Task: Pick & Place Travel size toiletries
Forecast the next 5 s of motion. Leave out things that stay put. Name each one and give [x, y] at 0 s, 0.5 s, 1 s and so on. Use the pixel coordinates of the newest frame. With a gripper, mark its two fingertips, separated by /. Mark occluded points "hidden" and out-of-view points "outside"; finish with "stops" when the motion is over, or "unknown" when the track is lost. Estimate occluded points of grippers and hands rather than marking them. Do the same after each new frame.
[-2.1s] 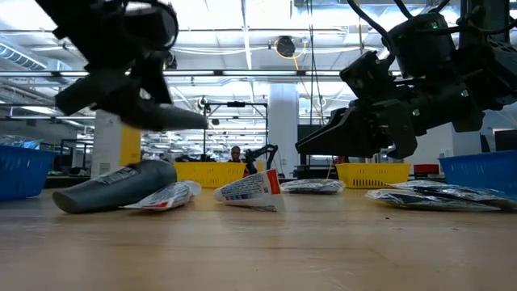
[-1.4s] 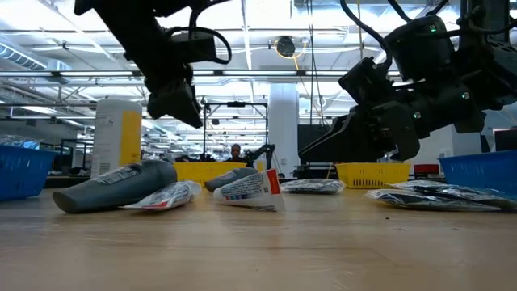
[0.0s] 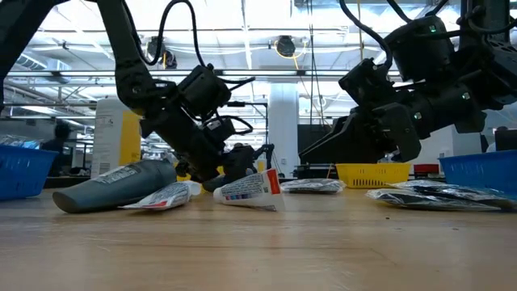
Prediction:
dark gray bottle: [231, 179] [224, 163] [211, 132] [210, 131] [213, 149] [215, 151] hidden hidden hidden hidden hidden
robot's left gripper: [227, 192]/[247, 193] [235, 187]/[247, 188] [210, 113]/[215, 121] [216, 131]/[223, 137] [206, 156]/[216, 165] [209, 153]/[224, 159] [197, 169]/[203, 174] [216, 163]/[222, 167] [193, 152]/[200, 158] [174, 143]/[181, 150] [177, 131]/[184, 134]
robot's right gripper: [311, 156]/[309, 155] [312, 156]/[309, 155] [311, 155]/[309, 154] [312, 156]/[309, 155] [313, 159]/[310, 158] [314, 160]/[311, 159] [314, 160]/[311, 160] [316, 166]/[314, 165] [314, 102]/[309, 103] [326, 97]/[325, 99] [289, 124]/[286, 141]

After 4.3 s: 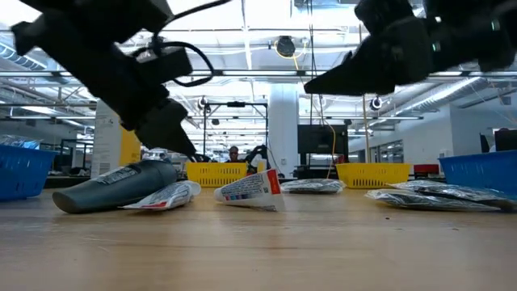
white and red toothpaste tube: [251, 191] [251, 191] [251, 193] [252, 193] [291, 170] [400, 109] hidden hidden hidden hidden hidden
blue plastic basket: [488, 175] [488, 175] [488, 175] [488, 175] [488, 175] [487, 175] [480, 174] [476, 175] stops
robot's left gripper: [187, 144]/[194, 151] [173, 135]/[180, 138] [188, 125]/[195, 128] [197, 132]/[203, 134] [197, 133]/[203, 134] [196, 132]/[202, 133] [196, 133]/[202, 134] [197, 134]/[202, 134] [206, 108]/[210, 109] outside outside
robot's right gripper: [314, 88]/[312, 89] [319, 116]/[312, 128] [265, 154]/[273, 166] [274, 196]/[278, 195] [284, 166]/[283, 165] [450, 111]/[450, 112] [512, 158]/[515, 159] [501, 156]/[509, 157] [385, 55]/[389, 62] [387, 67]/[376, 75] [376, 62]/[364, 68]

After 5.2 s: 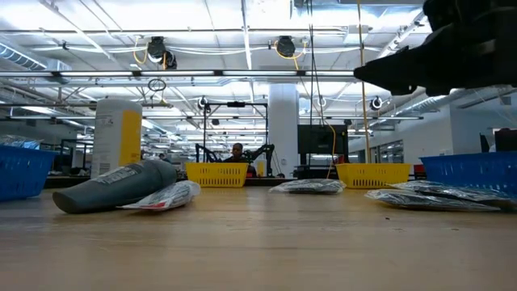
dark gray bottle: [118, 187] [118, 187] [118, 187] [107, 187] [95, 186] [82, 186] [77, 186] [58, 187] [57, 188] [57, 188] [68, 186]
robot's left gripper: outside [88, 137]/[96, 122] [133, 148]/[152, 126] [114, 199]/[138, 198] [126, 202]/[140, 206] [153, 167]/[162, 168] [147, 172]/[150, 172] [137, 181]/[152, 174] [63, 180]/[86, 164] [60, 194]/[82, 184] [81, 195]/[94, 190]
robot's right gripper: [365, 69]/[357, 74] [352, 83]/[347, 86] [353, 86]/[347, 91] [355, 85]/[348, 90] [355, 85]/[348, 91] [355, 86]/[348, 91] [356, 91]/[349, 96] stops

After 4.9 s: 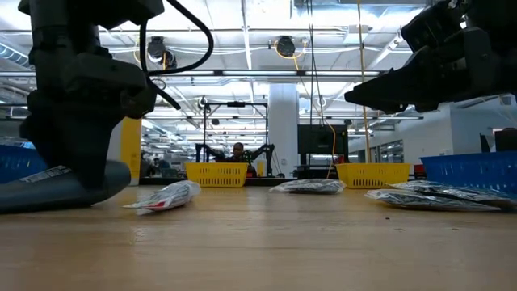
dark gray bottle: [59, 188] [105, 181] [217, 154] [234, 170] [241, 175] [233, 162] [226, 150] [222, 147] [223, 158] [224, 164] hidden
robot's left gripper: [78, 195]/[92, 190] [124, 186]/[131, 185] [220, 122]/[226, 134] [232, 126]/[239, 131] [249, 159]/[255, 167] [251, 177]/[257, 185] [241, 179]/[243, 184] [227, 134]/[227, 143] [225, 155]/[227, 161] [224, 139]/[229, 141] [202, 112]/[205, 110]
robot's right gripper: [355, 90]/[349, 96] [355, 89]/[348, 94] [355, 89]/[348, 95] [356, 93]/[349, 98] [356, 93]/[349, 99] [356, 93]/[349, 98] [356, 94]/[349, 99] [356, 93]/[349, 98] [356, 93]/[349, 98] [356, 95]/[349, 100] [369, 84]/[357, 88]

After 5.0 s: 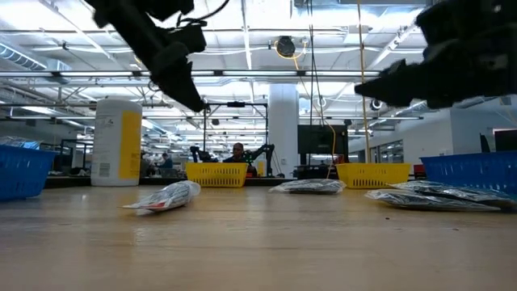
white and red toothpaste tube: [166, 196] [166, 196] [166, 196] [175, 198] [248, 187] [338, 171] hidden hidden hidden hidden hidden
robot's left gripper: [202, 112]/[205, 110] [178, 137]/[180, 130] [173, 131]/[176, 127] [184, 123]/[188, 122] [183, 126]/[186, 123] [177, 127]/[179, 123] [176, 126]/[178, 122] [180, 125]/[183, 121] stops
robot's right gripper: [369, 84]/[357, 88] [326, 98]/[319, 103] [224, 161]/[239, 169] [188, 203]/[212, 205] [240, 202]/[246, 197] [349, 142]/[346, 138] [469, 141]/[472, 140] [463, 166]/[467, 169] [437, 128]/[442, 139] [412, 40]/[391, 59] [385, 42]/[364, 59]

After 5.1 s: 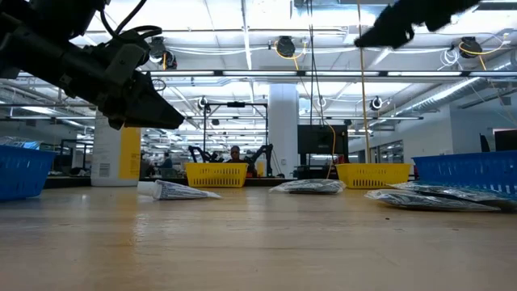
black item in clear bag: [452, 194] [452, 194] [452, 194] [452, 194] [452, 194] [454, 195] [368, 133] [339, 122] [311, 111] [293, 100] [257, 74]
blue plastic basket: [471, 175] [471, 175] [472, 175] [473, 174] [473, 174] [485, 175] stops
robot's left gripper: [181, 124]/[184, 119] [180, 124]/[183, 120] [180, 123]/[184, 119] [181, 123]/[184, 119] [181, 123]/[185, 119] [181, 123]/[185, 119] [192, 106]/[192, 97] [250, 47]/[245, 26] [295, 92]/[310, 80] [302, 99]/[303, 98] [168, 36]/[167, 35]
robot's right gripper: [373, 25]/[359, 41] [378, 38]/[366, 50] [394, 74]/[375, 83] [427, 118]/[402, 132] [419, 165]/[402, 174] [420, 168]/[413, 171] [361, 85]/[361, 85] [328, 59]/[328, 59] [325, 68]/[325, 68] [330, 54]/[326, 59] [366, 17]/[351, 28]

